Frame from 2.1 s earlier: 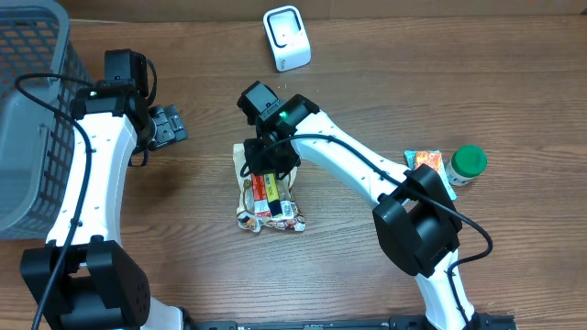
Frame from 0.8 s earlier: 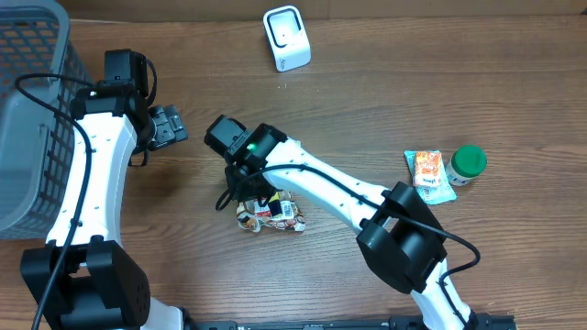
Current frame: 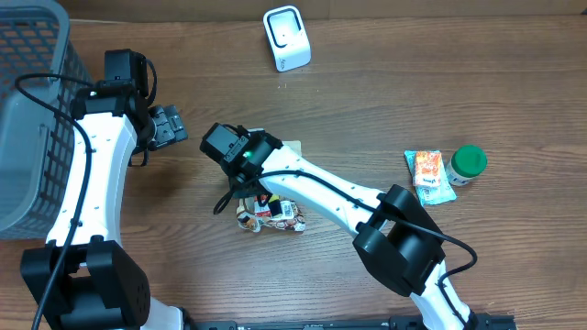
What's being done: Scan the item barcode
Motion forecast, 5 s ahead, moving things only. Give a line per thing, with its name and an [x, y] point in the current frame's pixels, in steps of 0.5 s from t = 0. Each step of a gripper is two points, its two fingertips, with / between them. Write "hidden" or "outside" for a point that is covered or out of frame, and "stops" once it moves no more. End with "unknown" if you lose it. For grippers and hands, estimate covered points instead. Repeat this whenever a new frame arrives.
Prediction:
red stick packet: [258, 186] [261, 186] [261, 186] [261, 186] [261, 186] [260, 179] [263, 146] [293, 119] hidden hidden [313, 27]
robot's right gripper: [253, 187]/[265, 185] [259, 193]/[269, 192] [260, 193]/[268, 192] [261, 193]/[268, 193] [264, 193]/[264, 193] [256, 183]/[256, 183] [265, 149]/[265, 149] [298, 105]/[298, 105] [318, 25]/[318, 25] [319, 24]/[319, 24] [319, 34]/[319, 34]

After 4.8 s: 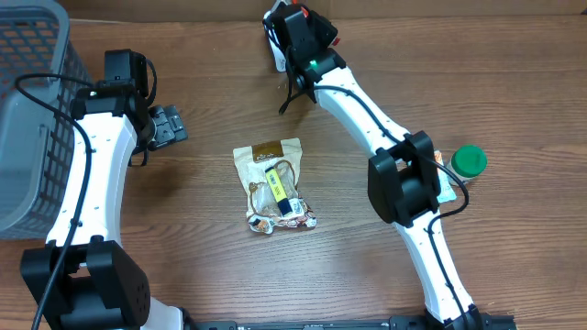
red stick packet: [317, 24] [305, 33] [312, 32] [313, 36] [313, 40] [319, 31] [327, 13] [344, 58] [362, 117] [377, 158] [384, 170]
robot's right gripper: [320, 27]/[320, 27] [314, 36]/[314, 36] [318, 35]/[318, 35] [320, 42]/[320, 42] [322, 46]/[322, 46] [320, 43]/[320, 43] [324, 26]/[324, 26] [360, 57]/[360, 57] [367, 129]/[368, 129] [376, 169]/[378, 169] [375, 164]/[387, 162]

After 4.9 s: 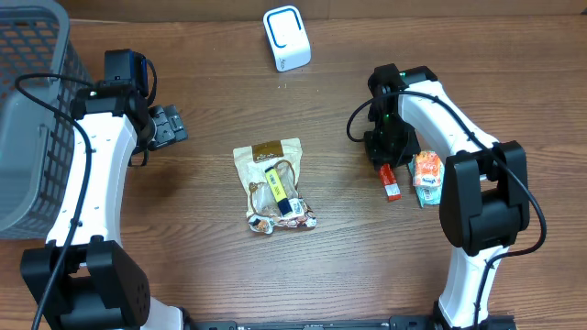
red stick packet: [384, 170] [384, 170] [387, 170] [393, 170] [400, 170] stops
robot's right gripper: [377, 168]/[389, 166] [366, 147]/[373, 147] [366, 163]/[373, 163] [389, 176]/[397, 175] [375, 161]/[383, 161] [299, 183]/[307, 181] [284, 199]/[294, 197] [284, 199]/[295, 196] [282, 203]/[293, 200] [283, 209]/[294, 207] [279, 211]/[289, 209]

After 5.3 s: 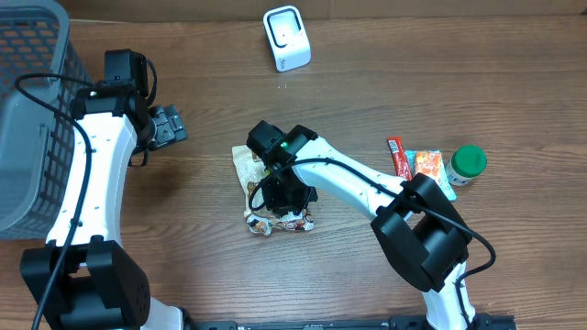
yellow highlighter: [276, 190] hidden hidden [279, 158] [271, 155] [255, 152] [247, 153] stops
robot's left gripper: [129, 155]/[173, 136] [129, 155]/[173, 136] [129, 155]/[173, 136] [129, 155]/[173, 136] [129, 155]/[173, 136] [144, 146]/[186, 126] [202, 139]/[234, 121] [215, 146]/[246, 131] [212, 155]/[242, 141] [212, 158]/[243, 144] [210, 160]/[241, 146]
robot's right gripper: [280, 212]/[287, 211] [284, 196]/[286, 195] [288, 174]/[291, 173] [286, 180]/[288, 179] [274, 180]/[276, 180] [261, 180]/[263, 179] [256, 179]/[258, 179] [256, 178]/[258, 178] [255, 175]/[256, 175] stops

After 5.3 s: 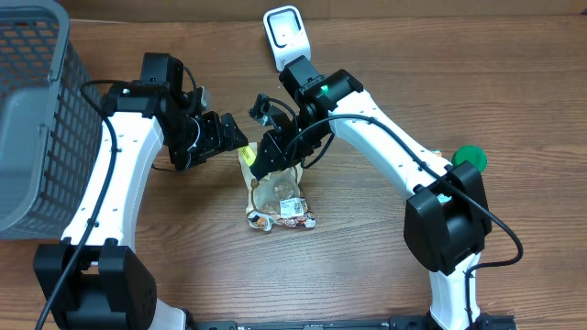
yellow highlighter: [247, 154] [246, 154] [244, 155] [247, 142] [253, 121] hidden hidden [283, 13] [284, 27] [291, 33] [294, 33]
robot's left gripper: [209, 160]/[241, 146] [208, 161]/[239, 147] [207, 162]/[238, 148] [191, 143]/[226, 127] [146, 124]/[184, 103] stops
robot's right gripper: [257, 172]/[259, 171] [257, 172]/[259, 171] [257, 171]/[259, 171] [257, 167]/[259, 166] [267, 140]/[269, 138] [299, 65]/[301, 63] outside [305, 29]/[306, 26] [307, 38]/[308, 35] [313, 44]/[313, 41] [318, 42]/[319, 40]

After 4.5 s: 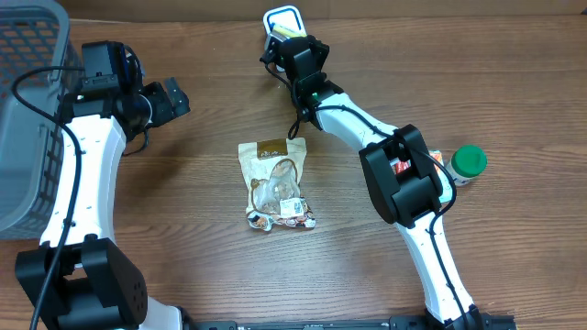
robot's right gripper: [313, 44]/[313, 41] [318, 42]/[319, 40] [318, 43]/[319, 40] [319, 47]/[320, 45] [319, 46]/[320, 44] [319, 44]/[319, 42] [313, 47]/[314, 44] [305, 44]/[306, 42] [340, 68]/[343, 65] [386, 142]/[389, 142] [389, 169]/[392, 169]

